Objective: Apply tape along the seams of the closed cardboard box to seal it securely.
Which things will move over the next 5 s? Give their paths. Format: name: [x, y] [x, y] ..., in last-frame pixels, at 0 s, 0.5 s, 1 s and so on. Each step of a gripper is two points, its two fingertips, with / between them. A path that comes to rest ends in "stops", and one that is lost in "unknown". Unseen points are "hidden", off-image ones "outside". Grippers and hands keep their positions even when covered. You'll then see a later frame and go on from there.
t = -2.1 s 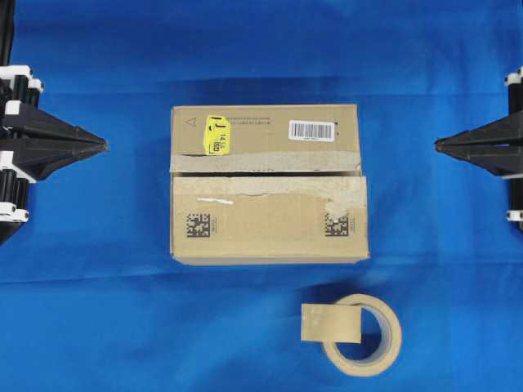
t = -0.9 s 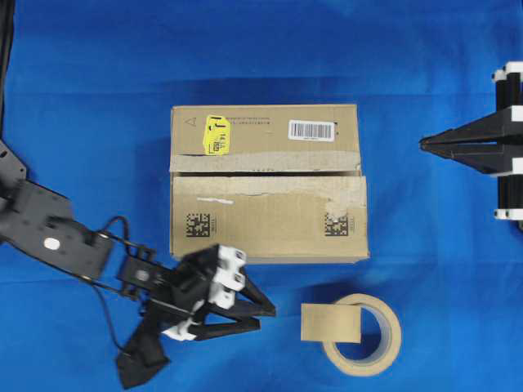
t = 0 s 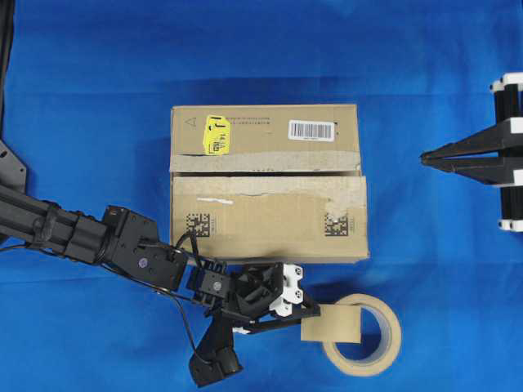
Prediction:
piece of tan tape: [331, 323] [331, 321] [343, 338] [335, 304] [315, 231] [297, 177] [286, 171] [276, 168] stops
left gripper: [320, 310]/[315, 314] [311, 317]/[308, 321] [330, 326]/[328, 330] [328, 293]/[326, 297] [307, 220]/[305, 224] [285, 168]/[282, 173] [265, 167]/[262, 171] [253, 165]/[250, 169] stops
right gripper: [421, 156]/[421, 160] [420, 158]/[420, 162] [419, 159]/[419, 163] [416, 160]/[416, 164] [413, 162]/[413, 166] [406, 164]/[406, 168] [396, 167]/[396, 171] [359, 171]/[359, 176] [299, 145]/[298, 177] [267, 159]/[267, 178] [256, 163]/[256, 180]

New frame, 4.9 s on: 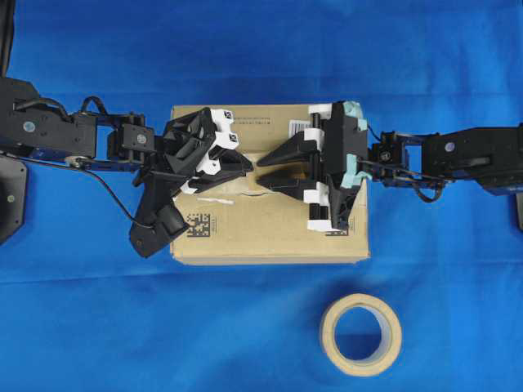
piece of tan tape: [275, 170] [272, 171] [266, 170] [266, 170] [266, 170] [262, 169] stops
left gripper: [253, 166]/[250, 170] [251, 167]/[246, 172] [262, 153]/[236, 174] [264, 155]/[236, 174] [266, 157]/[235, 174] [262, 160]/[231, 174] [258, 160]/[230, 173] [250, 153]/[223, 170] [249, 146]/[230, 172] [250, 152]/[237, 185] [257, 163]/[257, 167]
right gripper: [257, 163]/[257, 180] [254, 163]/[254, 180] [258, 162]/[257, 180] [258, 162]/[257, 180] [258, 163]/[257, 180] [258, 163]/[257, 180] [258, 163]/[257, 180] [260, 163]/[259, 180] [273, 161]/[273, 179] [300, 154]/[300, 177] [272, 148]/[272, 152]

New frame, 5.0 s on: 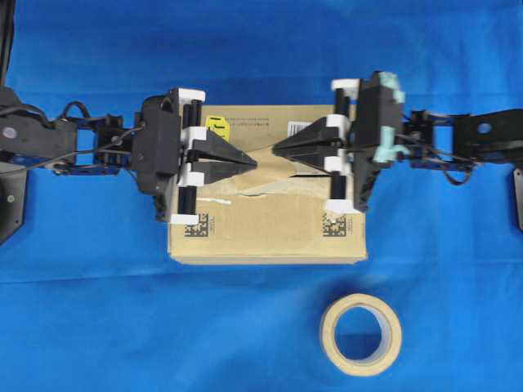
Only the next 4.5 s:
left gripper: [257, 163]/[257, 167] [261, 172]/[261, 176] [251, 167]/[251, 170] [240, 166]/[240, 170] [241, 171]/[241, 175] [252, 180]/[252, 184] [249, 184]/[249, 187] [239, 178]/[239, 182] [192, 172]/[192, 177] [132, 168]/[132, 172]
right gripper: [272, 148]/[272, 152] [261, 159]/[261, 163] [262, 161]/[262, 165] [279, 156]/[279, 160] [277, 158]/[277, 162] [260, 167]/[260, 171] [266, 173]/[266, 177] [288, 174]/[288, 178] [351, 173]/[351, 177] [427, 170]/[427, 174]

